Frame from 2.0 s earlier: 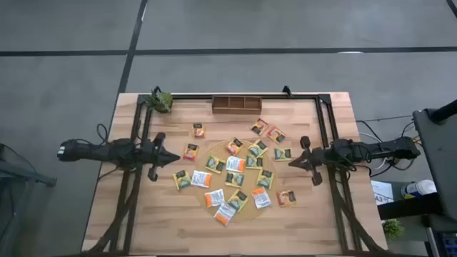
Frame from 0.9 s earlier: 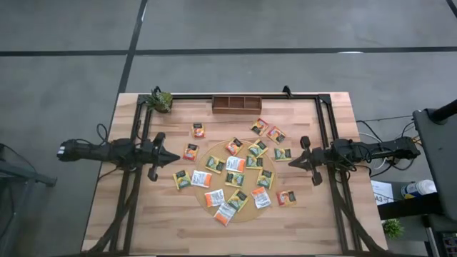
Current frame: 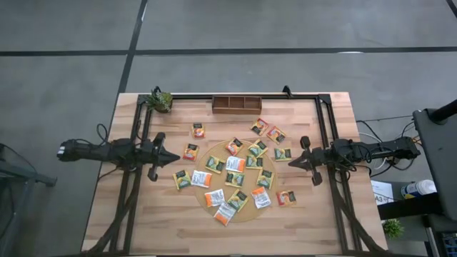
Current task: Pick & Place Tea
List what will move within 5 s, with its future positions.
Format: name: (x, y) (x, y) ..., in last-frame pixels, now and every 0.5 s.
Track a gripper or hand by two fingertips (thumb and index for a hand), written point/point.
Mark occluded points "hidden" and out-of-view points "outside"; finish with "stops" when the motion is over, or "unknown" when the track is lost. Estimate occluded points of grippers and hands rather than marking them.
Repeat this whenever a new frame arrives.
robot's right gripper: (288, 165)/(288, 165) (293, 159)/(293, 159) (306, 131)/(306, 131) (319, 121)/(319, 121) (315, 115)/(315, 115) (293, 113)/(293, 113) (269, 111)/(269, 111) (254, 106)/(254, 106) (256, 90)/(256, 90) (260, 88)/(260, 87) (262, 103)/(262, 103)

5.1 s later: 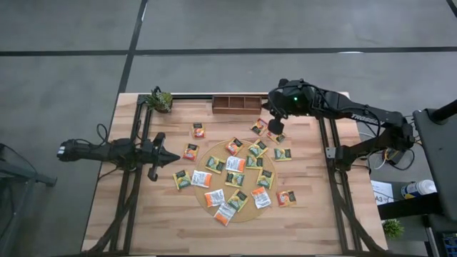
hand on the left: outside outside outside outside (37, 62)/(45, 65) (111, 22)/(121, 26) (167, 8)/(176, 9) outside outside outside outside
robot's right gripper: (261, 108)/(261, 108) (251, 138)/(251, 138) (254, 159)/(254, 159) (256, 173)/(256, 173) (259, 191)/(259, 191) (261, 198)/(261, 198) (263, 189)/(263, 188) (263, 187)/(264, 179) (261, 180)/(263, 171) (270, 180)/(270, 171) (266, 179)/(267, 170)

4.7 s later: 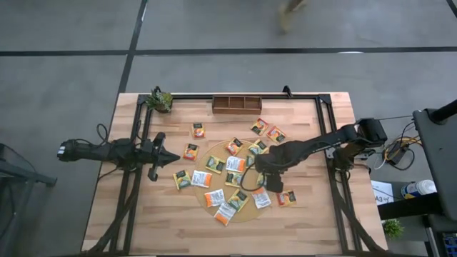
yellow-green tea packet: (266, 178) (266, 178) (266, 178) (266, 178) (266, 176) (262, 170) hidden hidden hidden hidden hidden
robot's right gripper: (268, 179)/(269, 170) (267, 179)/(268, 170) (267, 179)/(268, 170) (268, 178)/(268, 170) (268, 174)/(268, 173) (263, 168)/(263, 168) (252, 139)/(252, 139) (255, 112)/(255, 112) (255, 94)/(255, 94) (256, 89)/(256, 89) (253, 92)/(253, 92)

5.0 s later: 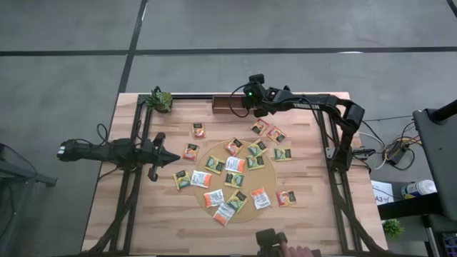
hand on the right: (279, 256)/(282, 242) (280, 255)/(283, 240) (281, 254)/(283, 237) (281, 253)/(284, 235) (282, 253)/(284, 235) (282, 253)/(284, 234) (283, 253)/(284, 234) (283, 252)/(285, 232) (280, 254)/(283, 237) outside outside
robot's right gripper: (253, 92)/(253, 92) (253, 94)/(253, 94) (255, 93)/(255, 93) (255, 93)/(255, 93) (255, 94)/(255, 94) (255, 94)/(255, 94) (255, 94)/(255, 93) (255, 95)/(255, 92) (256, 95)/(255, 92) (246, 103)/(246, 101) (248, 120)/(248, 120)

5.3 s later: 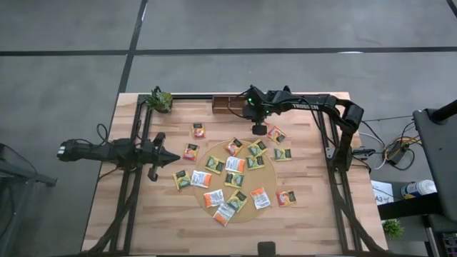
robot's right gripper: (250, 118)/(250, 118) (252, 116)/(252, 116) (255, 113)/(255, 113) (253, 110)/(253, 110) (256, 114)/(256, 114) (259, 127)/(259, 127) (258, 144)/(260, 140) (257, 149)/(264, 144) (254, 148)/(262, 142) (259, 149)/(266, 143) (262, 146)/(263, 146)

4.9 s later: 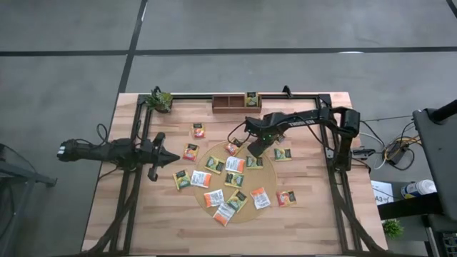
hand on the right: outside outside outside (271, 256)/(274, 249) (274, 255)/(277, 242) (276, 254)/(279, 238) (277, 254)/(280, 236) (277, 254)/(280, 235) (279, 255)/(281, 236) (283, 256)/(286, 244) outside
robot's right gripper: (262, 147)/(264, 145) (258, 140)/(258, 140) (252, 113)/(252, 112) (244, 97)/(244, 97) (251, 90)/(251, 90) (251, 93)/(251, 93) (252, 93)/(252, 93) (252, 96)/(252, 93) (253, 96)/(253, 91) (254, 92)/(255, 87) (265, 108)/(267, 102)

